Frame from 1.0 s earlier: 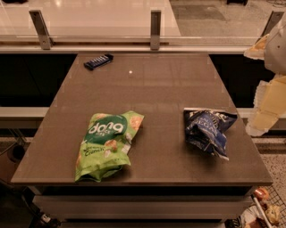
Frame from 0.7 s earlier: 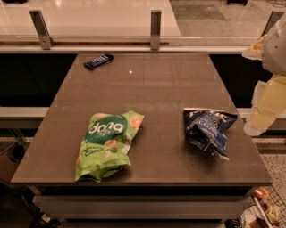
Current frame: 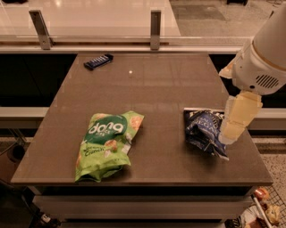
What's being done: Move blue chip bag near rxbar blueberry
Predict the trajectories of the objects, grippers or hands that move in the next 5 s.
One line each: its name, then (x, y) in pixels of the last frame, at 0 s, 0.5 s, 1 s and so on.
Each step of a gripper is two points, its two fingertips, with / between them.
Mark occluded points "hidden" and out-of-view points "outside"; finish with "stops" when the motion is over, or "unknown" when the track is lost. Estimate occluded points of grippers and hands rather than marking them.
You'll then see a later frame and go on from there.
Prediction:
blue chip bag: (208, 130) (208, 130) (205, 130) (202, 131) (200, 130) (200, 129) (202, 118) (206, 102) (208, 80) (202, 64) (192, 56)
robot gripper with yellow fingers: (225, 141)/(220, 74) (209, 146)/(207, 87) (196, 150)/(195, 102) (187, 150)/(185, 113) (184, 144)/(185, 117) (184, 143)/(185, 118) (186, 132)/(187, 109) (191, 116)/(190, 93) (193, 95)/(190, 72) (187, 78)/(185, 55) (178, 70)/(176, 47)

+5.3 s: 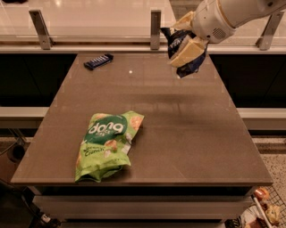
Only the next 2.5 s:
blue chip bag: (185, 50) (168, 46) (150, 43) (135, 41) (132, 43) (131, 43)
robot gripper with yellow fingers: (172, 65)/(170, 41) (156, 59)/(154, 37) (138, 55)/(138, 34) (122, 52)/(124, 33) (120, 53)/(122, 35) (119, 54)/(121, 35)

